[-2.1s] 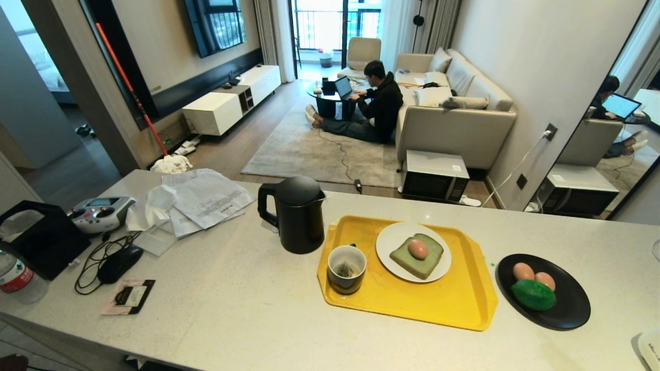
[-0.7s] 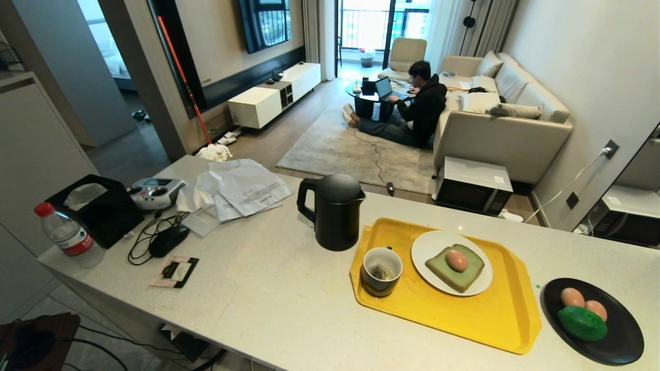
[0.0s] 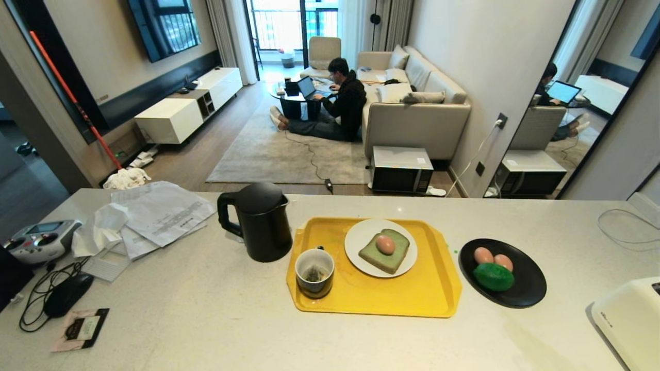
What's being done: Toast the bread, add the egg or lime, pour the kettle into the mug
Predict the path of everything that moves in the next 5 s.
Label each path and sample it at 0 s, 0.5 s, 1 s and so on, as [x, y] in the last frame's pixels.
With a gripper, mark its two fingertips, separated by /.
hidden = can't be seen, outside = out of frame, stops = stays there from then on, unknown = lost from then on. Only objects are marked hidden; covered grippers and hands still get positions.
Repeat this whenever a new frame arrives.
black electric kettle: [260, 221] [259, 221] [259, 222] [259, 223] [258, 221] [258, 219] [257, 217] [257, 214] [253, 205] [247, 194] [243, 183]

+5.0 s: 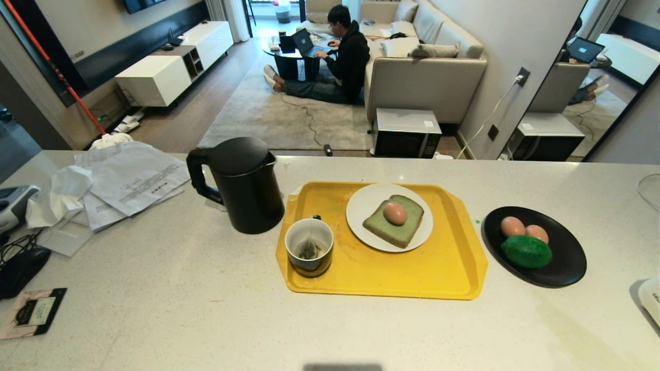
black electric kettle: [243, 183] [245, 181] [241, 169] stops
robot's left gripper: outside outside outside outside outside outside [57, 245]/[91, 238] [69, 227]/[120, 218] [100, 206]/[146, 199] [127, 166]/[170, 169] [148, 163]/[189, 167]

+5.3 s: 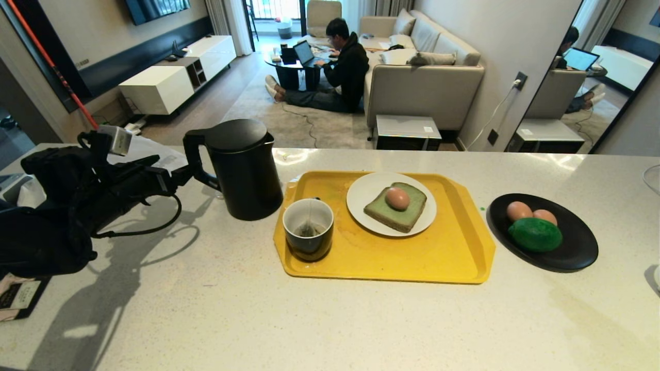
black electric kettle: [241, 168] [241, 168] [241, 168] [242, 168] [243, 168] [236, 164] [225, 150] [203, 121] [180, 92] [163, 79] [158, 78]
robot's left gripper: [159, 161]/[198, 166] [169, 155]/[207, 160] [180, 152]/[216, 158] [185, 150]/[220, 156] [196, 150]/[216, 154] [203, 146]/[211, 147] [191, 123]/[200, 124] [168, 87]/[178, 88] [135, 46]/[146, 47] [120, 46]/[131, 47] [116, 44]/[129, 45]

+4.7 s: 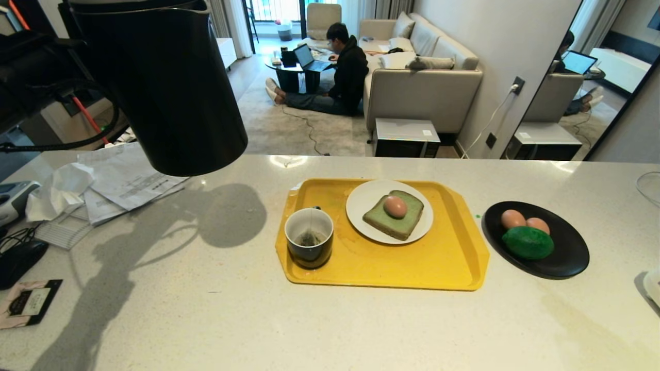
black electric kettle: [159, 78] [158, 78] [156, 77] [154, 77] [153, 95] [154, 113] [159, 133] [162, 152] [161, 174] [157, 181] [170, 180]
robot's left gripper: [117, 44]/[129, 45] [116, 43]/[128, 44] [114, 41]/[126, 42] [111, 41]/[124, 42] [107, 51]/[120, 51] [109, 82]/[121, 83] [115, 104]/[128, 105] [112, 104]/[125, 107] [112, 124]/[126, 131] [104, 120]/[119, 130] [125, 112]/[138, 124]

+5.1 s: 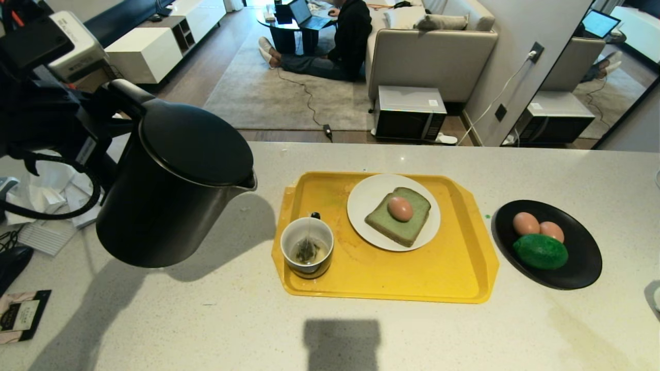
black electric kettle: [171, 180] [178, 188] [196, 190] [207, 193] [217, 196] [226, 194] [229, 190] stops
robot's left gripper: [127, 111]/[139, 124] [148, 116]/[158, 130] [173, 122]/[181, 136] [195, 120]/[202, 134] [209, 124]/[214, 139] [216, 122]/[220, 137] [220, 112]/[224, 128] stops

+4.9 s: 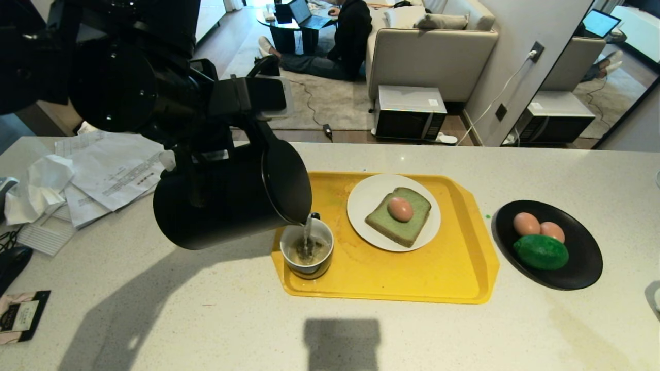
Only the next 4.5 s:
black electric kettle: [233, 190] [235, 190] [236, 193] [226, 193] [188, 188] [162, 162] [185, 146] [210, 140] [231, 143] [254, 146]
robot's left gripper: [225, 115]/[228, 131] [224, 115]/[228, 132] [218, 120]/[223, 136] [199, 121]/[208, 137] [135, 125]/[147, 139] [101, 101]/[117, 112] [123, 98]/[139, 105] [151, 107]/[165, 111] [177, 106]/[191, 110] [204, 112]/[217, 115]

